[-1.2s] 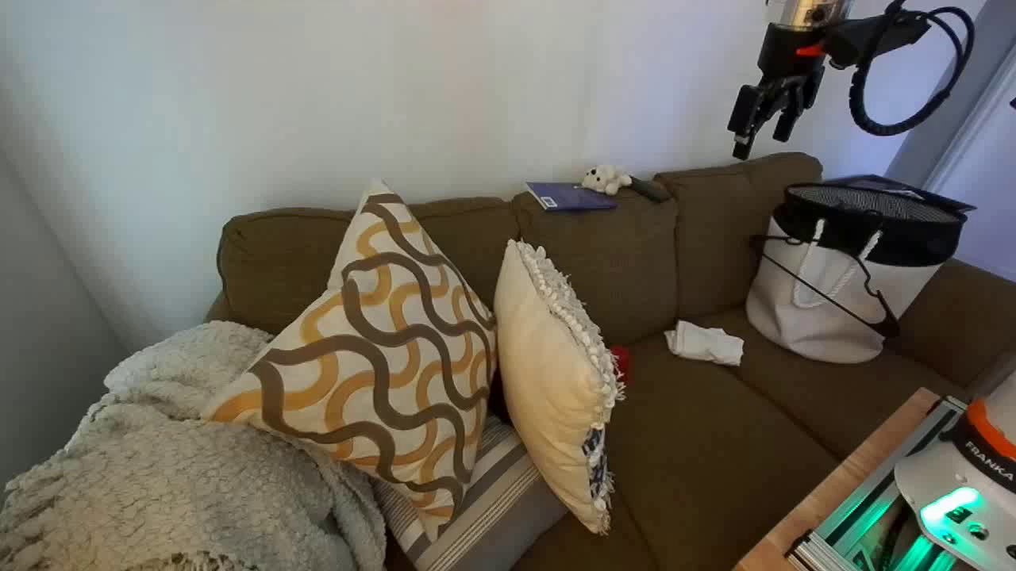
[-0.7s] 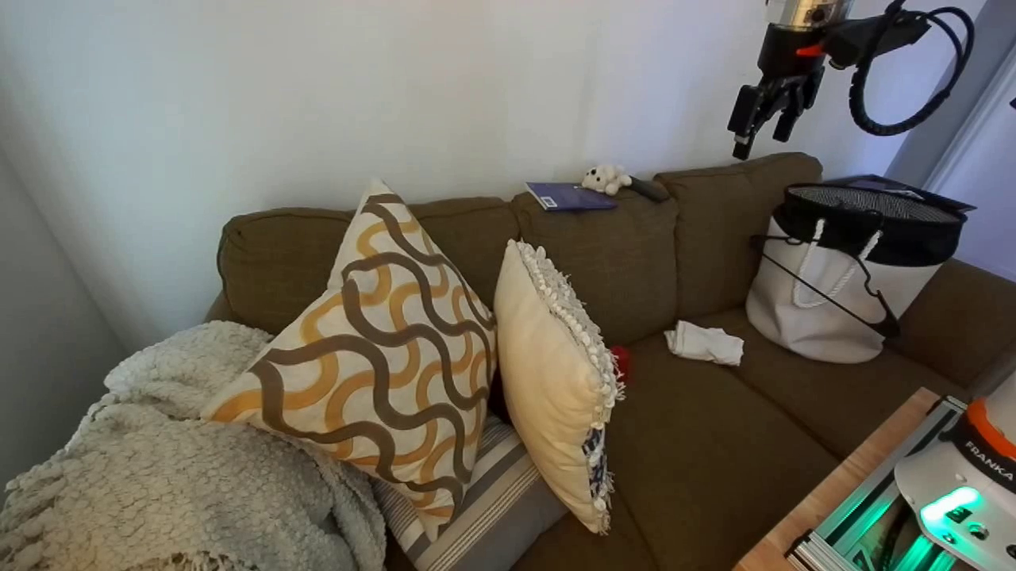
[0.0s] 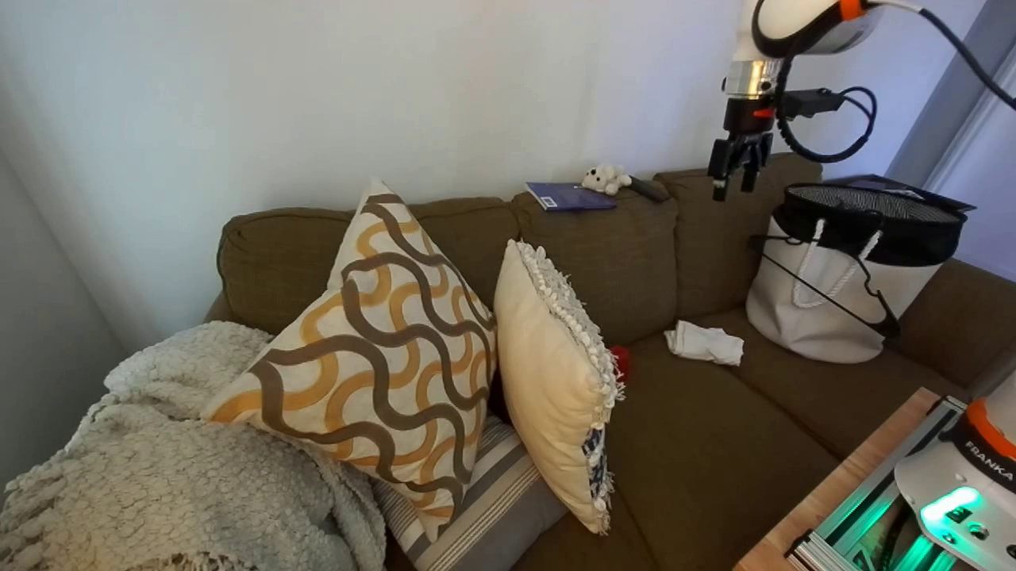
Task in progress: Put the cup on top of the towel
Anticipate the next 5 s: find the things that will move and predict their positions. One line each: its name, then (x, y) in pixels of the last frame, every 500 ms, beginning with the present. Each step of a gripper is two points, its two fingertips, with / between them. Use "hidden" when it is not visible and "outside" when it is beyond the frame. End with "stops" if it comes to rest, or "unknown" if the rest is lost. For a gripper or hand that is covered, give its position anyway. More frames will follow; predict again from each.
red cup: (614, 365) (614, 365) (614, 365) (614, 365) (614, 365) (614, 365) (614, 365) (614, 365) (616, 366) (620, 353) (676, 312)
gripper: (747, 192)/(721, 201) (701, 278)/(680, 285) (692, 317)/(670, 324) (690, 316)/(668, 323) (660, 314)/(639, 322) (651, 310)/(630, 318) (647, 330)/(625, 339) (643, 347)/(621, 358) (629, 352)/(613, 362) (629, 341)/(615, 350) (692, 302)/(672, 308)

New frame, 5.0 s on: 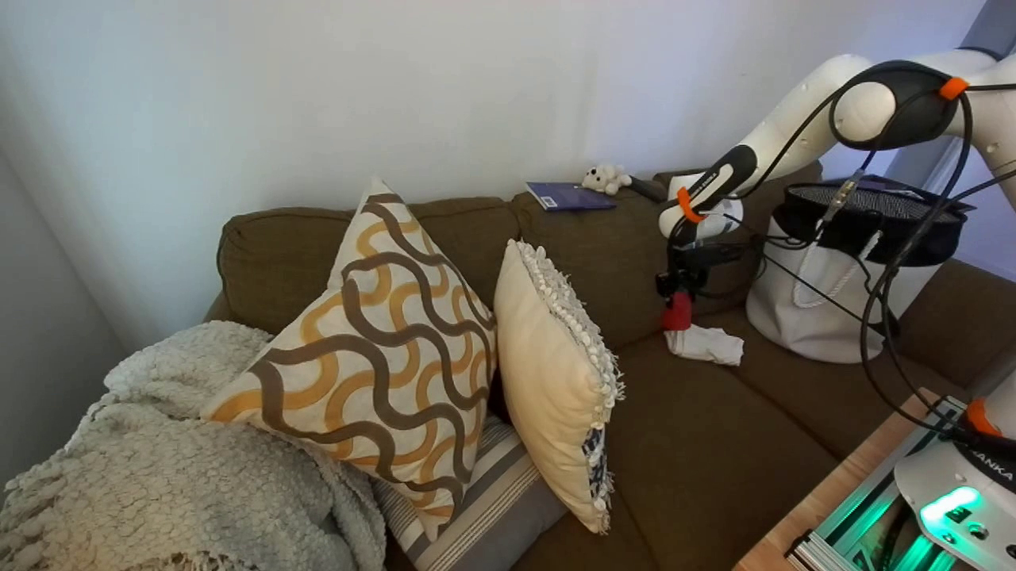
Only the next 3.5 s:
red cup: (676, 312) (732, 311) (692, 308) (697, 313) (702, 319) (706, 325) (706, 329) (706, 334)
gripper: (692, 302)/(672, 308) (753, 305)/(731, 303) (708, 307)/(689, 300) (712, 314)/(692, 307) (715, 314)/(694, 307) (723, 321)/(702, 314) (724, 342)/(698, 334) (722, 302)/(692, 294)

